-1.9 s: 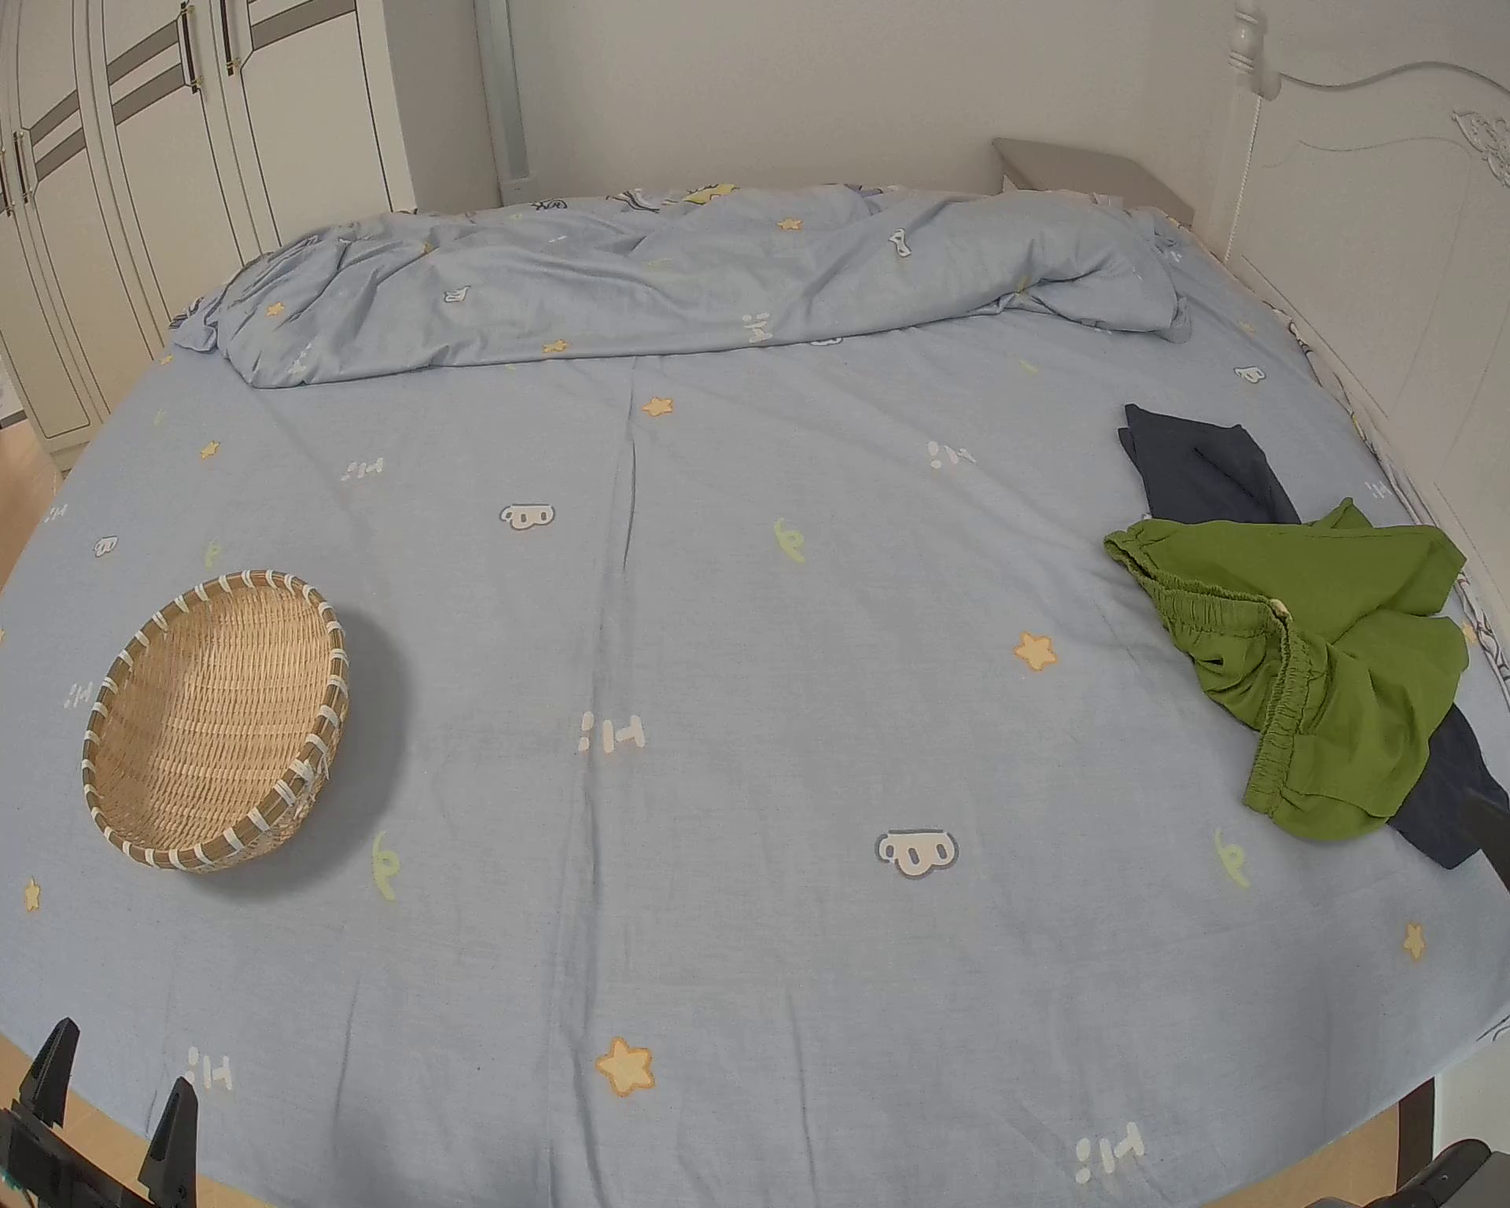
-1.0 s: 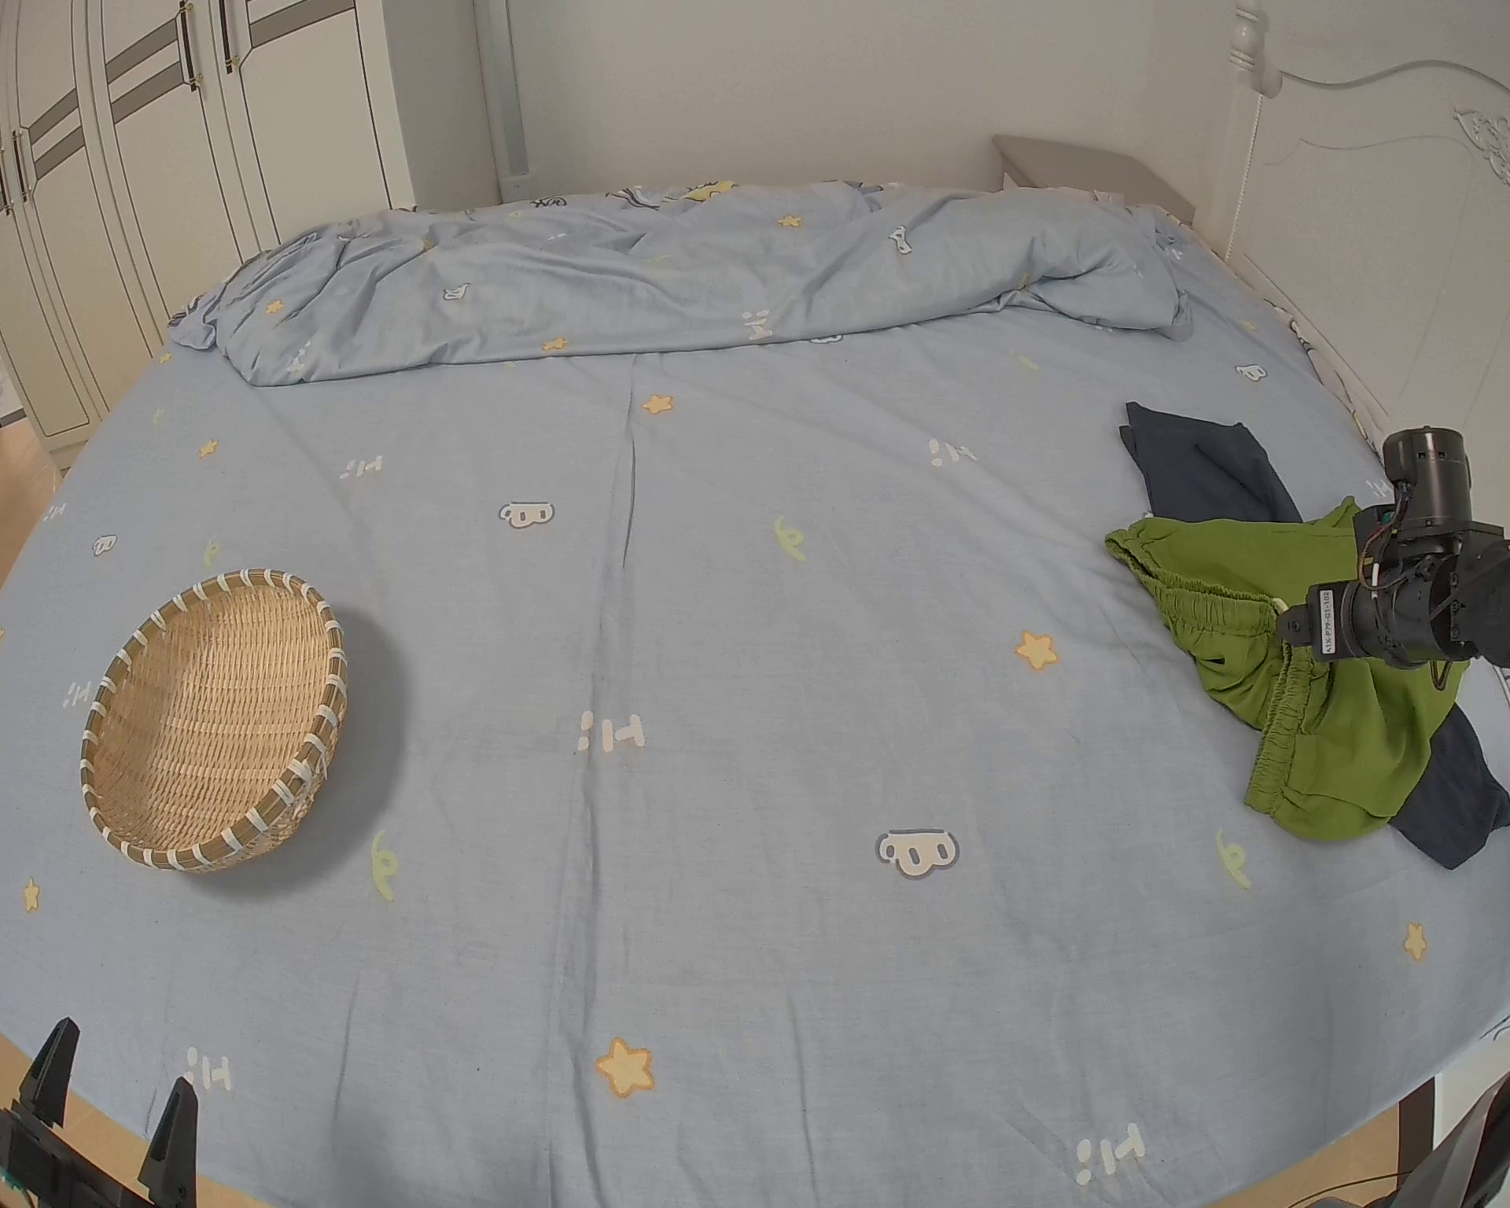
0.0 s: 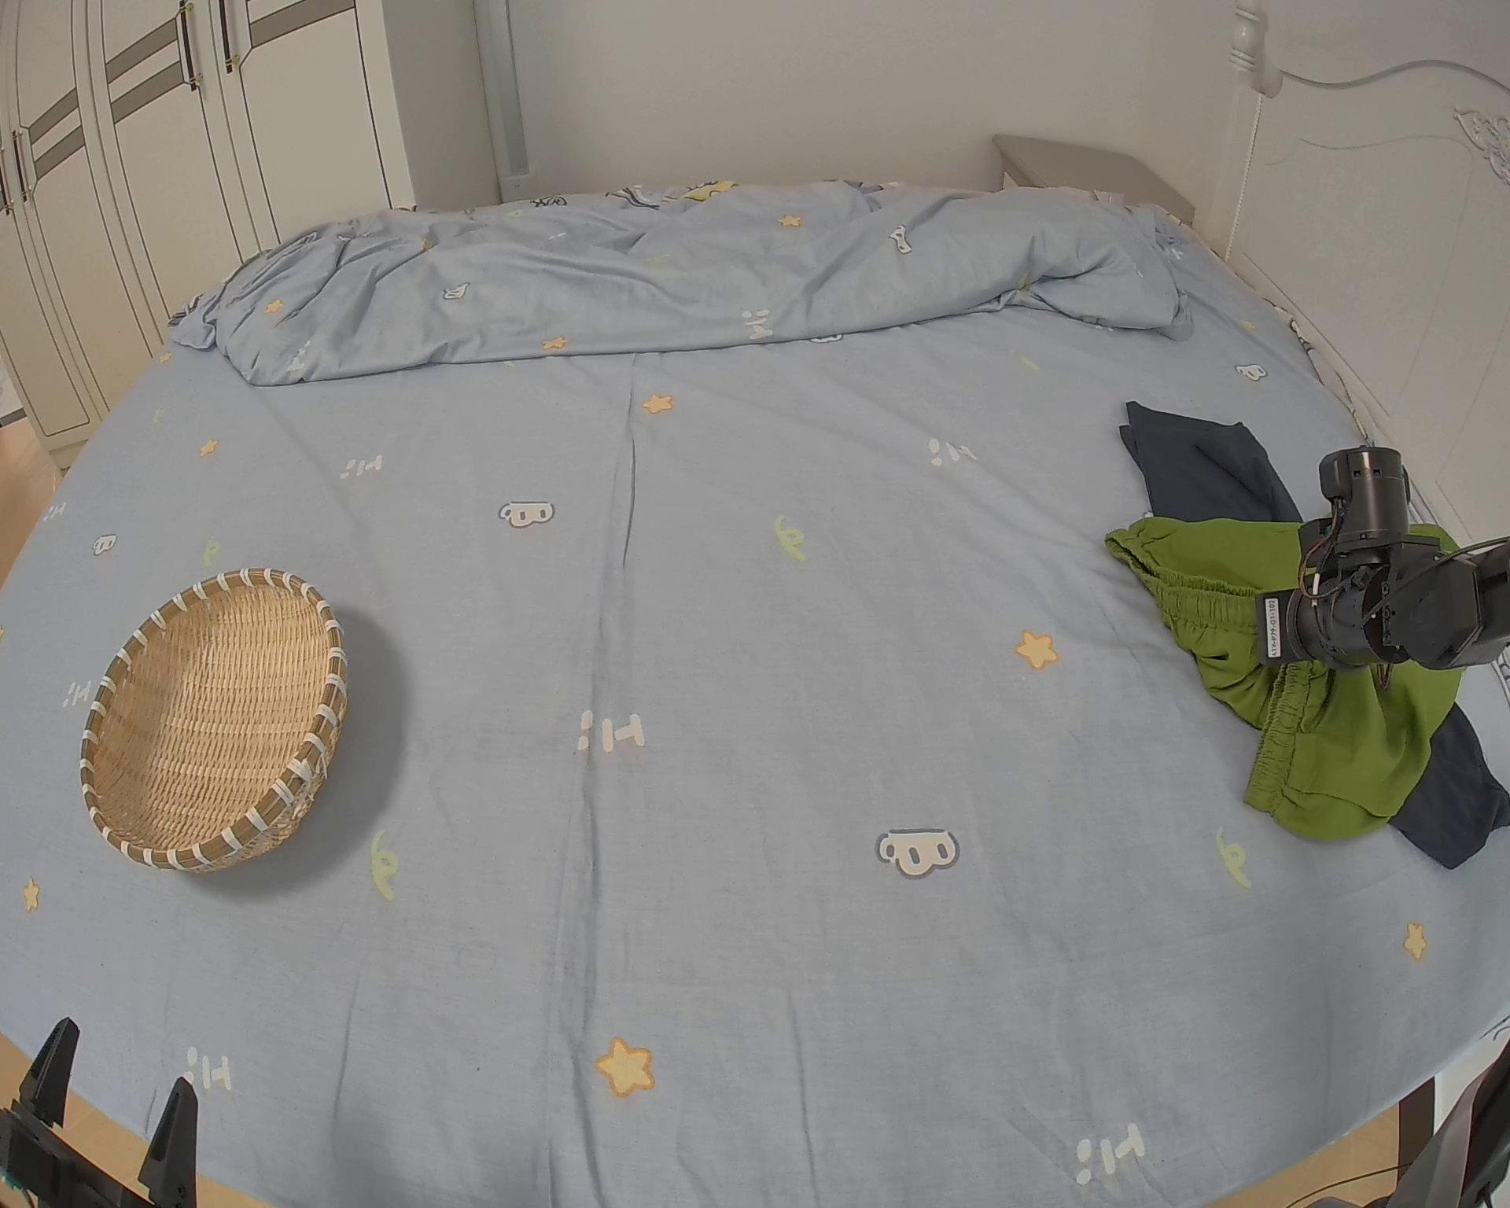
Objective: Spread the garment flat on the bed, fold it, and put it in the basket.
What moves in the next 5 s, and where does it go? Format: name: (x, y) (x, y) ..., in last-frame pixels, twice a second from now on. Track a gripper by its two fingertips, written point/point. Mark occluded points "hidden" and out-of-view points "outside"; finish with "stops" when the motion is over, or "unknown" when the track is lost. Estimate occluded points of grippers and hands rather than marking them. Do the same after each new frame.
green drawstring shorts: (1307, 654) (1307, 649) (1240, 668) (1029, 772) (890, 824) (856, 853) (840, 880) (830, 897) stops
robot's left gripper: (72, 1016)/(180, 1074) (72, 1016)/(179, 1074) (72, 1016)/(180, 1074) (72, 1016)/(180, 1074) (72, 1016)/(179, 1074) (72, 1016)/(179, 1074) (71, 1015)/(181, 1075) outside/(23, 992) (268, 982)/(342, 1009) (432, 1138)/(532, 1173) (495, 1063)/(600, 1073)
robot's right gripper: (1274, 624)/(1300, 620) (1273, 612)/(1282, 612) (1104, 598)/(1113, 601) (793, 688)/(809, 687) (608, 654)/(630, 657) (499, 838)/(677, 827) (751, 739)/(897, 760) (908, 719)/(1038, 751) (1036, 736)/(1147, 771) (1115, 743)/(1212, 778) (1130, 741)/(1224, 775)

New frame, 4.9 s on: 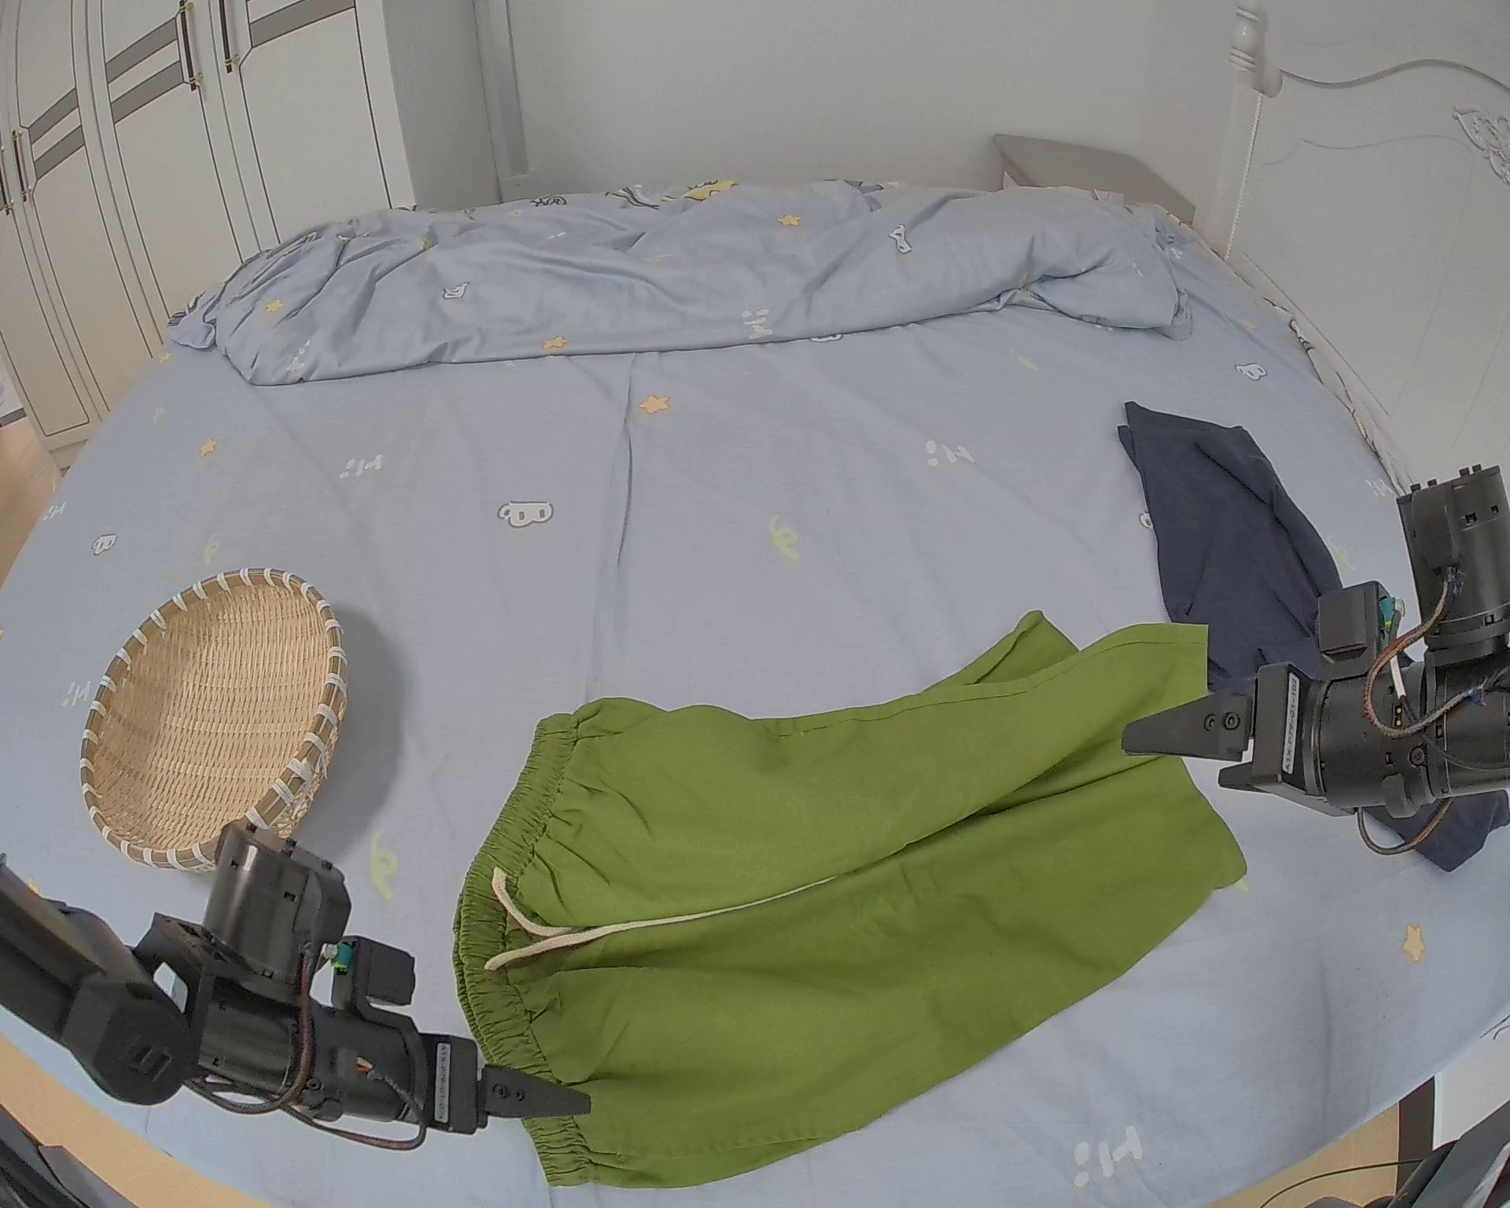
green drawstring shorts: (830, 897) (830, 897) (824, 894) (808, 891) (774, 886) (771, 885) (772, 889) (773, 901) (776, 920) (786, 964) (792, 982)
robot's left gripper: (482, 1080)/(586, 1094) (522, 1061)/(628, 1062) (577, 1087)/(588, 1087) (463, 1020)/(472, 1018) (399, 973)/(408, 970) (398, 965)/(407, 962) (399, 964)/(408, 961) (399, 964)/(408, 961) (385, 1032)/(394, 1030) (381, 1077)/(391, 1078) (383, 1101)/(416, 1106)
robot's right gripper: (1129, 739)/(1223, 774) (1131, 746)/(1225, 779) (1130, 751)/(1225, 783) (1158, 758)/(1245, 792) (1182, 880)/(1250, 912) (1124, 929)/(1185, 955) (1116, 943)/(1167, 976) (1175, 948)/(1178, 951) (1195, 987)/(1199, 990) (1214, 1071)/(1219, 1072) (1200, 1100)/(1220, 1102)

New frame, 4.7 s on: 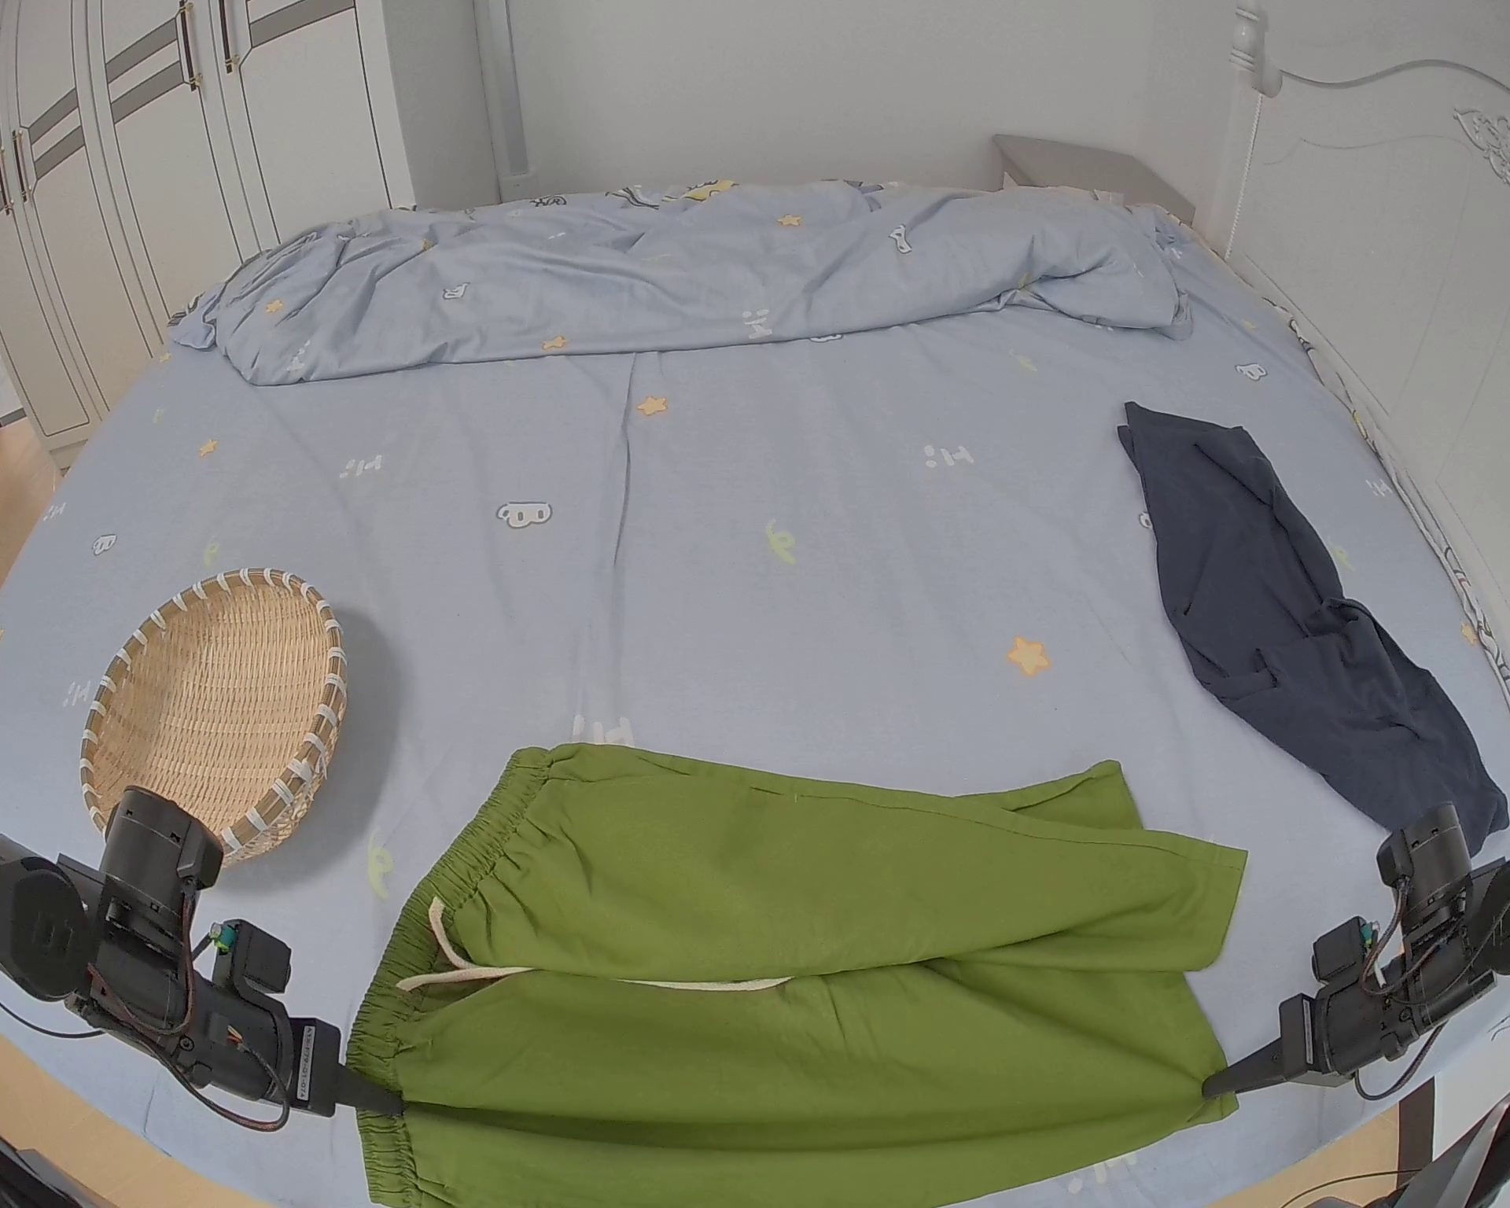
green drawstring shorts: (790, 981) (792, 983) (794, 984) (795, 984) (795, 984) (794, 982) (790, 976) (788, 971) (785, 968) (784, 956) (785, 908)
robot's left gripper: (387, 1093)/(396, 1094) (360, 1096)/(451, 1110) (318, 880)/(408, 863) (405, 737)/(496, 700) (489, 770)/(583, 740) (539, 774)/(547, 771) (516, 738)/(525, 734) (514, 732)/(523, 729) (505, 729)/(513, 726) (474, 729)/(483, 725) (429, 685)/(437, 681)
robot's right gripper: (1211, 1088)/(1216, 1089) (1177, 1097)/(1238, 1105) (1199, 907)/(1260, 924) (1218, 775)/(1278, 796) (1215, 796)/(1277, 811) (1212, 813)/(1274, 828) (1198, 847)/(1260, 859) (1171, 871)/(1233, 886) (1196, 874)/(1200, 875) (1189, 804)/(1194, 805) (1140, 586)/(1146, 587)

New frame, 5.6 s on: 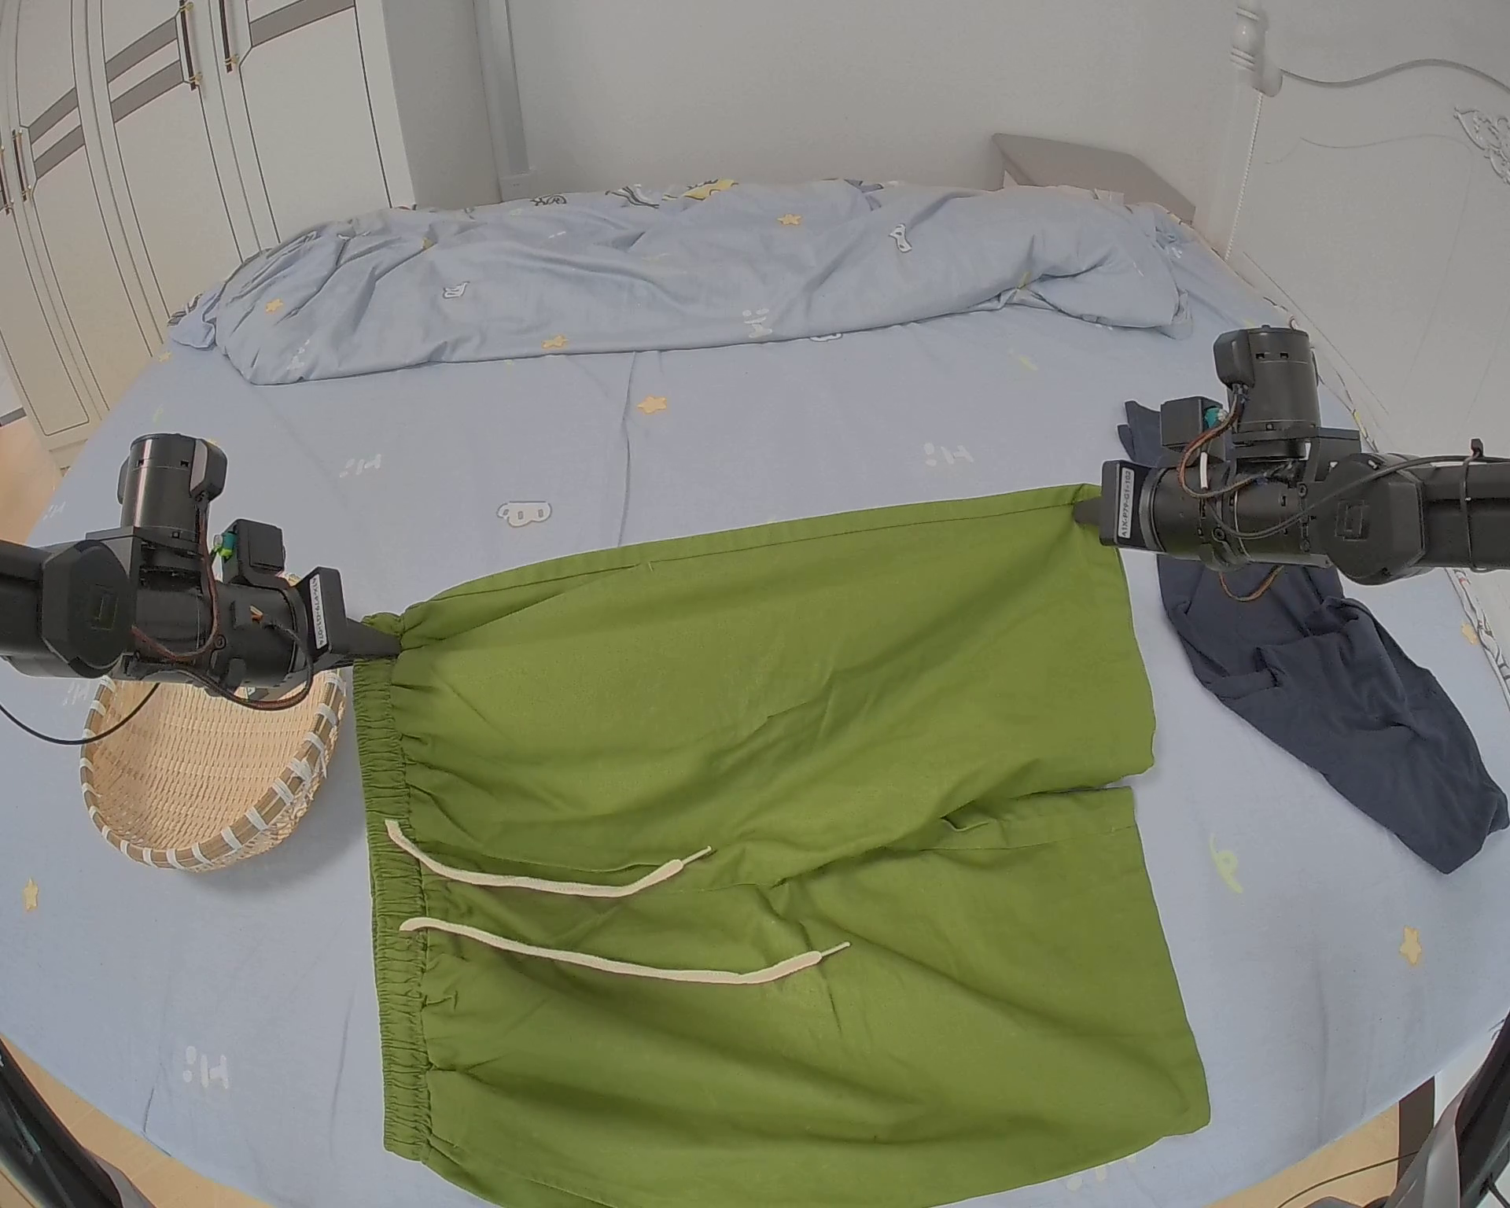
robot's left gripper: (384, 641)/(391, 637) (380, 637)/(388, 633) (379, 635)/(386, 631) (371, 631)/(395, 618) (371, 627)/(452, 588) (353, 794)/(437, 760) (369, 1106)/(446, 1092) (388, 1135)/(461, 1117) (404, 1102)/(476, 1077) (423, 1087)/(428, 1084) (389, 1085)/(394, 1082)
robot's right gripper: (1085, 513)/(1091, 514) (1049, 470)/(1055, 471) (1029, 474)/(1035, 475) (1001, 474)/(1043, 478) (991, 480)/(1084, 491) (1035, 654)/(1128, 671) (1084, 808)/(1173, 821) (1100, 811)/(1187, 822) (1102, 813)/(1188, 824) (1104, 817)/(1190, 828) (1110, 952)/(1192, 951)

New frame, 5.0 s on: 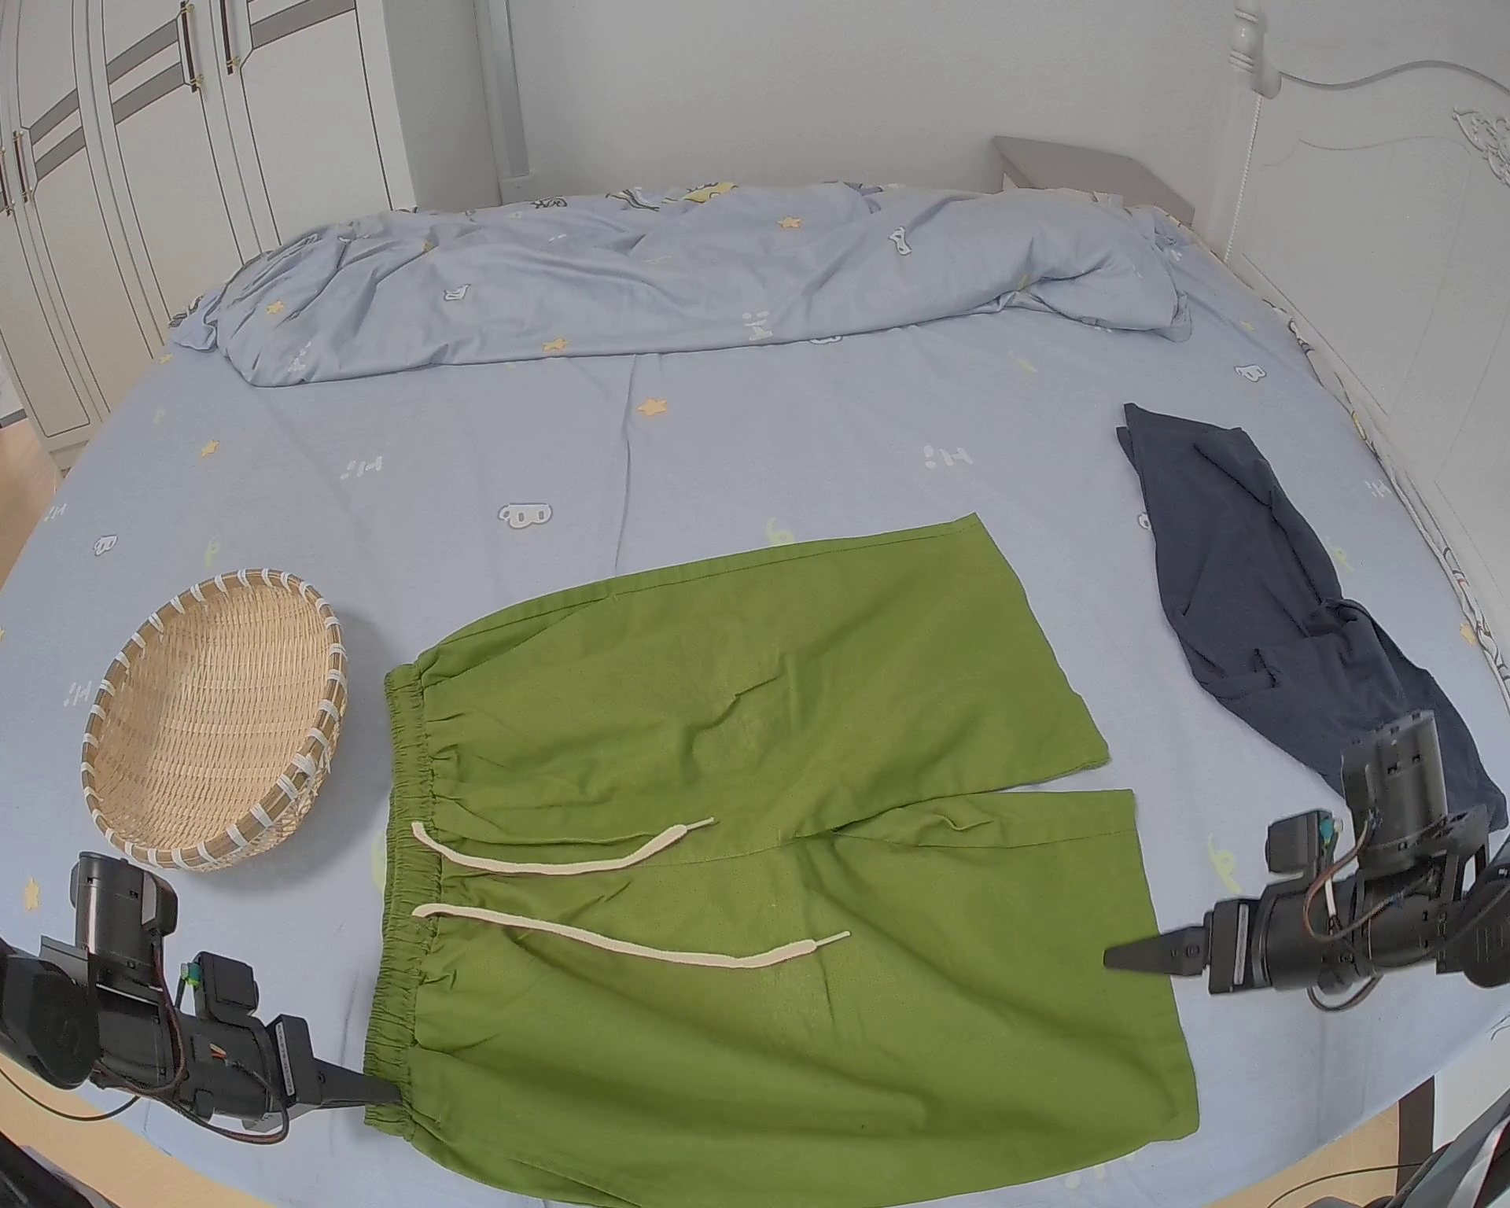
green drawstring shorts: (771, 871) (771, 871) (771, 871) (773, 871) (774, 861) (760, 802) (755, 722) (750, 703) (745, 695) stops
robot's left gripper: (389, 1085)/(394, 1082) (385, 1082)/(390, 1080) (386, 1082)/(392, 1080) (386, 1081)/(391, 1078) (383, 1073)/(388, 1070) (348, 933)/(354, 929) (330, 746)/(335, 741) (341, 705)/(347, 700) (361, 673)/(367, 668) stops
robot's right gripper: (1110, 952)/(1192, 951) (1129, 1081)/(1199, 1070) (1117, 1131)/(1181, 1116) (1166, 1112)/(1170, 1111) (1176, 1113)/(1181, 1112) (1181, 873)/(1187, 874) (1120, 551)/(1128, 555) (1062, 512)/(1070, 516) (1051, 456)/(1059, 460) (1049, 474)/(1057, 477) (1030, 496)/(1038, 499)

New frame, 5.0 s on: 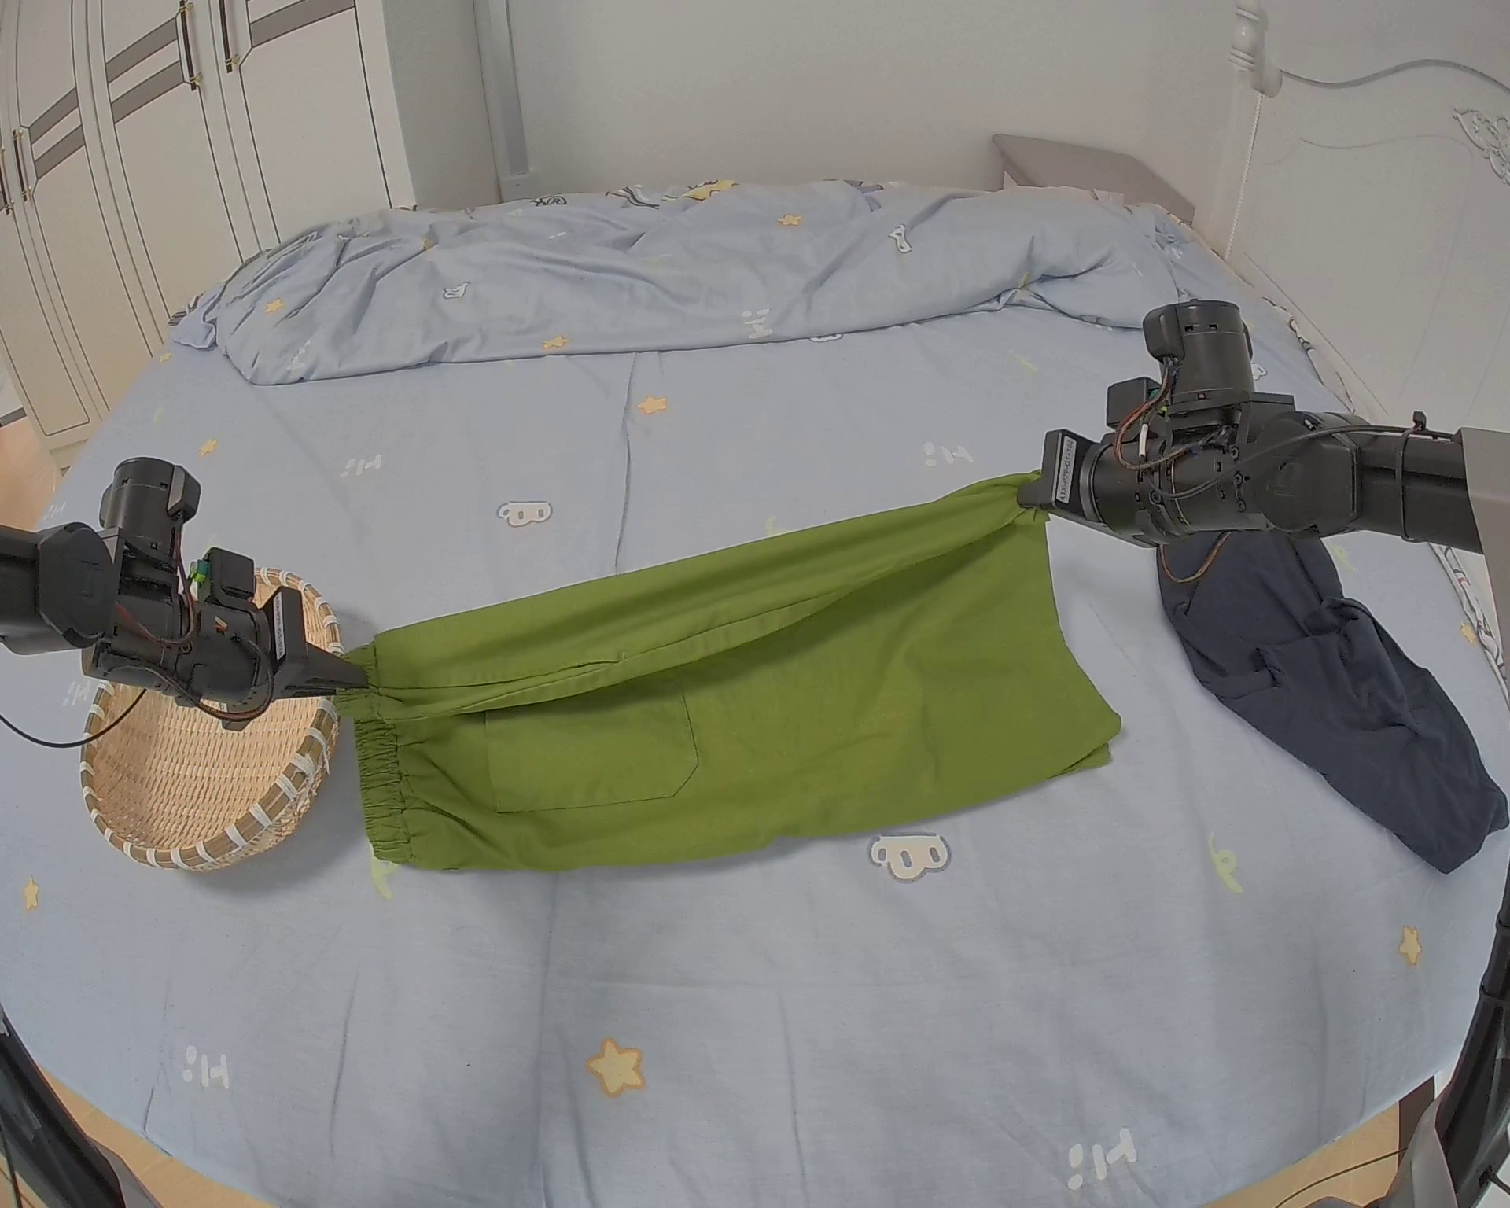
robot's left gripper: (354, 675)/(359, 670) (355, 693)/(412, 651) (393, 705)/(472, 655) (411, 612)/(482, 542) (421, 596)/(487, 523) (375, 612)/(444, 524) (347, 739)/(426, 677) (379, 765)/(466, 716) (409, 761)/(491, 705) (410, 750)/(479, 683) (404, 756)/(469, 685)
robot's right gripper: (1030, 496)/(1038, 499) (976, 502)/(1063, 531) (983, 523)/(1077, 554) (1001, 517)/(1095, 550) (1036, 528)/(1127, 564) (1080, 526)/(1148, 586) (1123, 543)/(1181, 611) (1125, 545)/(1183, 613) (1121, 546)/(1180, 613) (1114, 560)/(1174, 625) (1104, 581)/(1164, 645)

